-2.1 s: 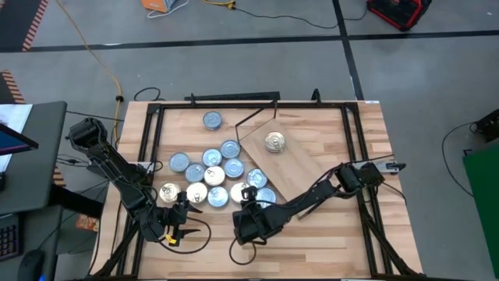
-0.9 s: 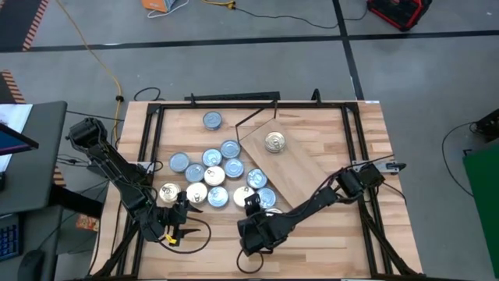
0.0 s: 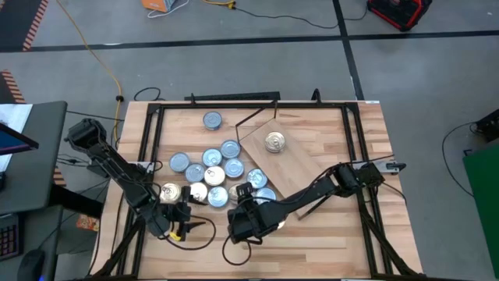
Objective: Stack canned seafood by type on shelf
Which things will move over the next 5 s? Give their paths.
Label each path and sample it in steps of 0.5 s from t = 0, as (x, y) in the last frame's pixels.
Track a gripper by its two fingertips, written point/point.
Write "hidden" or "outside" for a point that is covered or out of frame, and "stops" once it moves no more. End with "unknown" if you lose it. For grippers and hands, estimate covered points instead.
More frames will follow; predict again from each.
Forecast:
gold pull-tab can: (239, 194) (239, 194) (239, 194) (240, 194) (240, 194) (240, 194) (239, 196) (238, 201) (236, 205) stops
robot's left gripper: (208, 206)/(207, 222) (217, 198)/(215, 218) (226, 192)/(227, 211) (233, 185)/(234, 204) (231, 190)/(231, 209) (231, 191)/(231, 210) (230, 191)/(231, 210) (230, 197)/(229, 217) (229, 197)/(228, 217) (229, 201)/(227, 221) (229, 202)/(227, 222)
robot's right gripper: (239, 198)/(239, 198) (237, 196)/(237, 196) (237, 195)/(237, 195) (235, 195)/(235, 195) (243, 204)/(244, 196) (247, 204)/(248, 196) (249, 211)/(249, 206) (245, 217)/(244, 212) (242, 216)/(242, 211) (245, 209)/(246, 204) (246, 211)/(247, 206)

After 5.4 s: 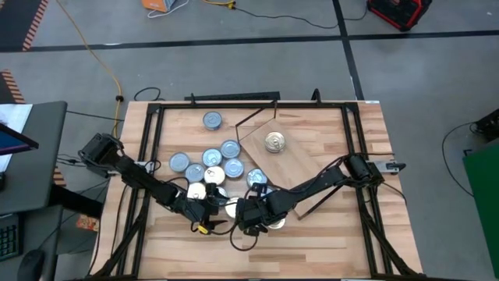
robot's left gripper: (229, 200)/(227, 220) (227, 199)/(226, 220) (227, 200)/(225, 221) (226, 202)/(223, 223) (227, 203)/(225, 224) (221, 206)/(217, 227) (214, 208)/(211, 229) (212, 228)/(201, 249) (213, 209)/(208, 231) (210, 196)/(208, 217) (209, 195)/(207, 217)
robot's right gripper: (246, 210)/(247, 205) (245, 210)/(246, 205) (244, 212)/(245, 207) (253, 214)/(254, 208) (251, 210)/(252, 205) (254, 209)/(254, 203) (248, 218)/(241, 202) (244, 218)/(237, 201) (245, 215)/(235, 199) stops

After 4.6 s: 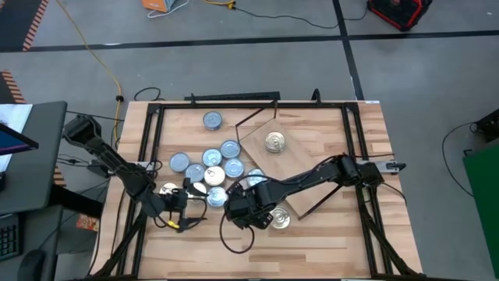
gold pull-tab can: hidden hidden hidden hidden (254, 166) (257, 151) (261, 135) (269, 136) (275, 141) stops
robot's left gripper: (209, 197)/(207, 218) (209, 195)/(208, 216) (210, 190)/(210, 211) (210, 190)/(210, 210) (210, 189)/(210, 209) (210, 185)/(211, 205) (212, 176)/(214, 197) stops
robot's right gripper: (250, 215)/(236, 199) (251, 212)/(235, 198) (251, 211)/(238, 200) (251, 206)/(243, 199) (257, 177)/(253, 167) (258, 155)/(258, 149) (262, 132)/(265, 126) (273, 142)/(275, 137) (276, 139)/(279, 135) (275, 135)/(278, 132) (273, 135)/(277, 132)

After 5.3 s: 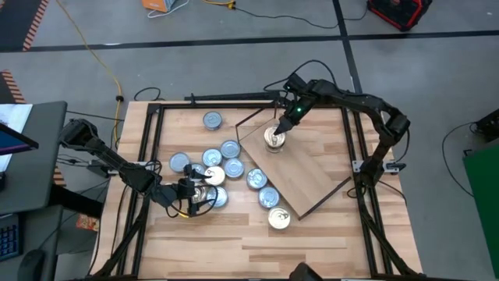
robot's left gripper: (212, 178)/(215, 198) (212, 178)/(215, 198) (212, 178)/(215, 199) (213, 179)/(215, 199) (213, 179)/(215, 199) (213, 179)/(215, 199) (212, 179)/(214, 200) (212, 184)/(214, 204) (210, 193)/(210, 214) (208, 197)/(207, 218) (207, 197)/(207, 217)
robot's right gripper: (273, 135)/(276, 133) (274, 140)/(277, 138) (274, 139)/(278, 137) (278, 138)/(285, 137) (279, 134)/(286, 131) (276, 139)/(283, 134) (280, 134)/(288, 126) (264, 168)/(271, 154) (254, 195)/(260, 181) (261, 210)/(262, 194) (273, 220)/(271, 204)

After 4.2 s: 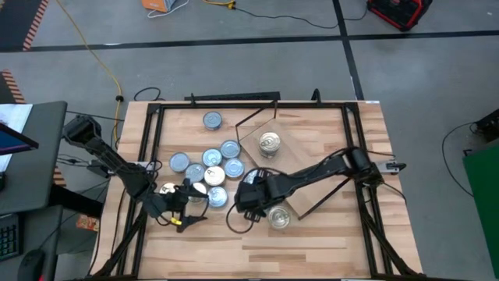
gold pull-tab can: (279, 218) hidden hidden hidden (278, 219) hidden hidden hidden (257, 223) (257, 223) (255, 218)
robot's right gripper: (250, 202)/(255, 187) (269, 218)/(268, 202) (267, 222)/(264, 206) (268, 219)/(265, 204) (262, 218)/(260, 202) (267, 217)/(264, 202) (250, 223)/(249, 207) (248, 212)/(248, 197) (253, 210)/(254, 197) (253, 208)/(253, 200) (252, 214)/(251, 208)

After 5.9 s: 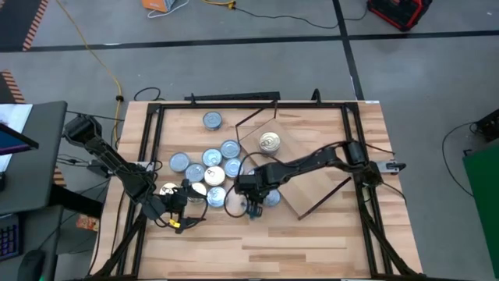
gold pull-tab can: (251, 207) (251, 206) hidden hidden hidden hidden (249, 213) (252, 190) (259, 151) (264, 139) (267, 137)
robot's left gripper: (208, 198)/(206, 219) (208, 203)/(205, 224) (213, 205)/(209, 226) (216, 200)/(212, 222) stops
robot's right gripper: (252, 199)/(252, 199) (253, 191)/(253, 189) (246, 219)/(249, 205) (242, 214)/(253, 201) (245, 213)/(256, 202) (247, 217)/(258, 205) (251, 220)/(255, 210) (258, 200)/(260, 190) (263, 155)/(265, 145) (266, 143)/(268, 133) (274, 143)/(274, 133)

